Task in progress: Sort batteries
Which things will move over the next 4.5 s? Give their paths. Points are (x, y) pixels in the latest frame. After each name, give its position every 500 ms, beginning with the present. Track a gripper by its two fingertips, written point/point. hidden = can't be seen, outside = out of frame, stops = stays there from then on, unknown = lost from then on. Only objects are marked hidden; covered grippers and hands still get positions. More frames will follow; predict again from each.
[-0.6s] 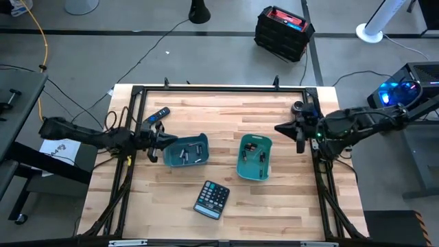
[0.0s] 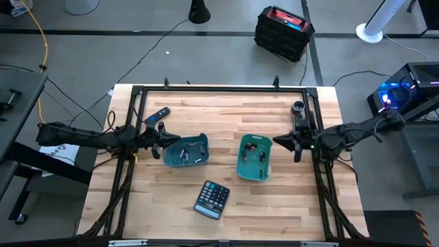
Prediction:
robot's left gripper: (180, 138)/(180, 138) (180, 138)/(180, 138) (171, 134)/(171, 134) stops
robot's right gripper: (273, 139)/(273, 139) (267, 134)/(267, 134) (273, 140)/(273, 140) (279, 137)/(279, 137) (278, 130)/(278, 130) stops

